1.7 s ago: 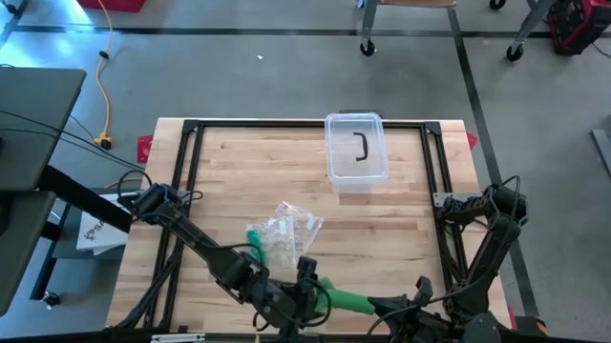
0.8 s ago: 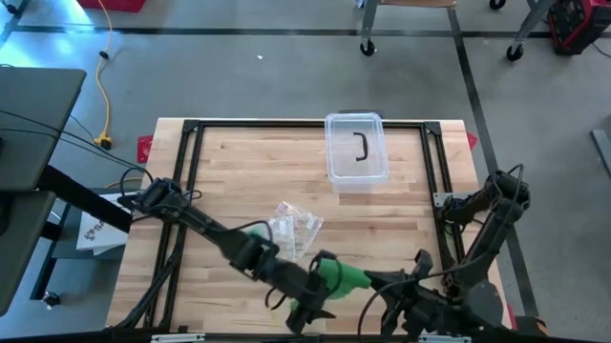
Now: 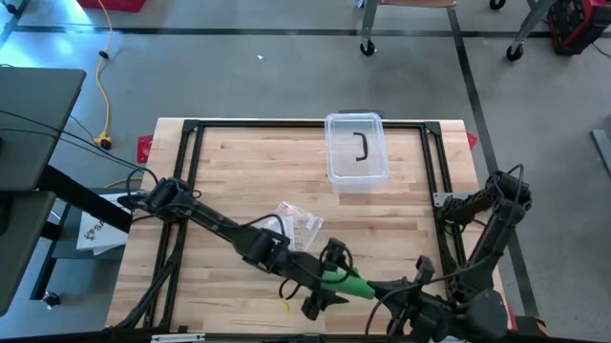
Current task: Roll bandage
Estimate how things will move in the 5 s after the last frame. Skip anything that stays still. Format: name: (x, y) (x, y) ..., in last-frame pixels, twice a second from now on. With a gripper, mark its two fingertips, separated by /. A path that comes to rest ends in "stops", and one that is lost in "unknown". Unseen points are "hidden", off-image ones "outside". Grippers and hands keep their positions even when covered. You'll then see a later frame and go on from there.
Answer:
green bandage: (346, 284) (353, 296) (360, 306) (361, 313) (358, 310) (359, 301) (365, 301) (360, 305) (340, 284) (313, 255) (303, 264)
robot's left gripper: (358, 274)/(350, 298) (357, 272)/(349, 296) (354, 270)/(347, 294) (321, 276)/(317, 299) (326, 303)/(321, 325) (327, 301)/(325, 324) (335, 291)/(334, 312) (334, 281)/(335, 284) (338, 217)/(338, 217) (315, 180)/(315, 180) (305, 225)/(305, 225)
robot's right gripper: (367, 286)/(367, 286) (383, 309)/(383, 309) (385, 307)/(385, 307) (386, 306)/(386, 306) (386, 305)/(386, 305) (383, 292)/(383, 292) (386, 296)/(386, 296) (390, 305)/(390, 305) (371, 337)/(371, 337) (331, 312)/(331, 312) (325, 292)/(325, 292)

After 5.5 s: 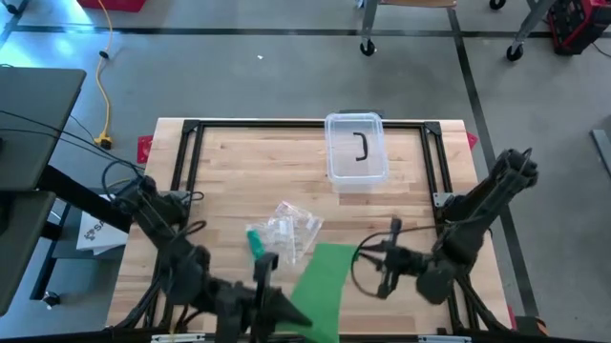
green bandage: (324, 293) (351, 279) (362, 263) (356, 260) (354, 259) (356, 240) (355, 239) (354, 243) (356, 241) (357, 245) (356, 256)
robot's left gripper: (313, 327)/(313, 327) outside (376, 317)/(376, 317) (358, 313)/(356, 318) (356, 305)/(348, 324) (350, 283)/(344, 303) (316, 267)/(320, 283) (327, 252)/(335, 268) (349, 248)/(355, 262) (344, 248)/(344, 249) (341, 220)/(341, 220)
robot's right gripper: (351, 250)/(351, 250) (374, 223)/(374, 223) (373, 223)/(373, 223) (373, 227)/(373, 227) (372, 228)/(372, 228) (372, 228)/(372, 228) (371, 229)/(371, 229) (371, 229)/(371, 229) (371, 230)/(371, 230) (375, 238)/(375, 238) (380, 277)/(380, 277)

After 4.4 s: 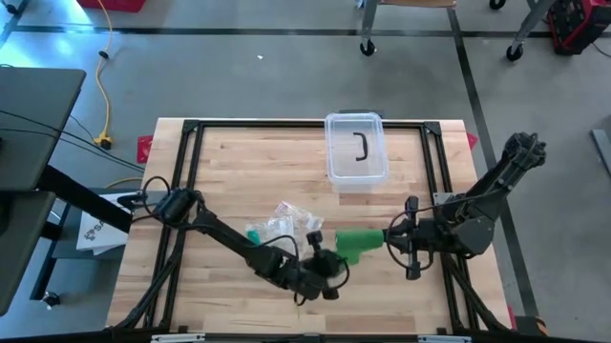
green bandage: (357, 243) (356, 254) (352, 262) (340, 260) (335, 262) (340, 266) (345, 270) (350, 274) (349, 270) (347, 265) (347, 257)
robot's left gripper: (348, 255)/(348, 255) (341, 226)/(341, 226) (332, 192)/(332, 192) (334, 204)/(334, 204) (339, 264)/(339, 264) (350, 289)/(350, 289) (363, 329)/(363, 329) (357, 316)/(357, 317) (362, 301)/(357, 314) (362, 280)/(359, 295) (363, 294)/(359, 310)
robot's right gripper: (373, 234)/(373, 234) (381, 269)/(381, 269) (378, 296)/(378, 296) (358, 289)/(358, 289) (350, 258)/(350, 258) (350, 246)/(350, 246) (350, 235)/(350, 235) (364, 247)/(364, 247) (360, 244)/(360, 244) stops

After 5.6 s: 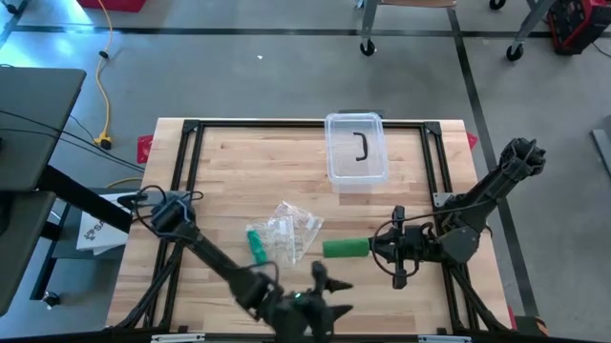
green bandage: (347, 249) (347, 253) (347, 257) (347, 261) (347, 258) (347, 256) (357, 269) (352, 278) (335, 281) (344, 280) (340, 277)
robot's left gripper: (354, 289)/(353, 308) (328, 288)/(334, 307) (311, 251)/(322, 266) (329, 263)/(337, 281) (325, 266)/(335, 283) (336, 256)/(346, 272) (356, 239)/(357, 240) (360, 214)/(360, 214) (342, 263)/(342, 263) (332, 236)/(332, 236) (335, 240)/(335, 240)
robot's right gripper: (360, 243)/(360, 243) (362, 242)/(362, 242) (362, 244)/(362, 244) (362, 244)/(362, 244) (362, 245)/(362, 245) (362, 246)/(362, 246) (371, 269)/(371, 269) (367, 309)/(367, 309) (349, 278)/(349, 278) (364, 294)/(364, 294) (359, 292)/(359, 292)

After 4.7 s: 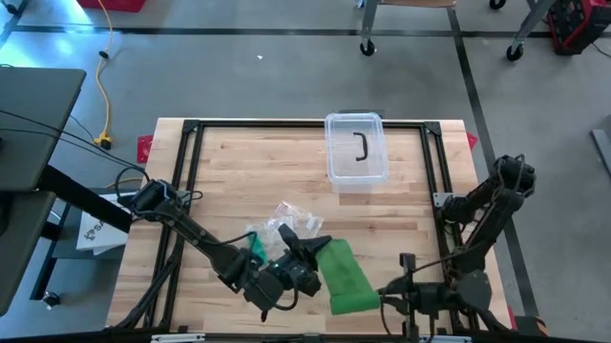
green bandage: (347, 280) (336, 280) (329, 292) (333, 286) (332, 285) (332, 284) (333, 281) (335, 290) (333, 293) (329, 277) (328, 267)
robot's left gripper: (332, 236)/(332, 236) (336, 257)/(336, 257) (334, 330)/(334, 330) (346, 312)/(346, 312) (339, 298)/(336, 307) (345, 283)/(341, 300) (344, 274)/(340, 283) (351, 268)/(351, 295) (349, 304)/(341, 325) (349, 278)/(344, 292) (343, 275)/(339, 284)
robot's right gripper: (370, 296)/(370, 296) (351, 279)/(351, 279) (345, 272)/(345, 272) (343, 267)/(343, 267) (345, 265)/(345, 265) (345, 268)/(345, 268) (345, 269)/(345, 269) (345, 270)/(345, 270) (343, 267)/(343, 267) stops

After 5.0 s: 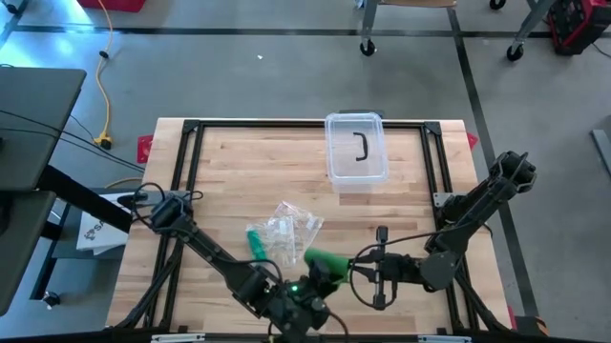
green bandage: (328, 267) (328, 272) (330, 275) (335, 278) (337, 273) (342, 273) (345, 278) (343, 277) (343, 275) (342, 274) (344, 283)
robot's left gripper: (343, 275)/(339, 284) (344, 276)/(340, 285) (350, 290)/(343, 308) (351, 281)/(345, 301) (350, 274)/(347, 287) (302, 270)/(309, 286) (302, 291)/(306, 307) (328, 287)/(332, 303) (330, 277)/(330, 295) (342, 273)/(343, 286) (343, 264)/(343, 265)
robot's right gripper: (343, 265)/(343, 265) (344, 268)/(344, 268) (346, 266)/(346, 266) (351, 266)/(351, 266) (351, 266)/(351, 266) (364, 268)/(364, 268) (362, 273)/(362, 273) (363, 272)/(363, 272) (362, 271)/(362, 271) (360, 269)/(360, 269) (365, 286)/(365, 286)

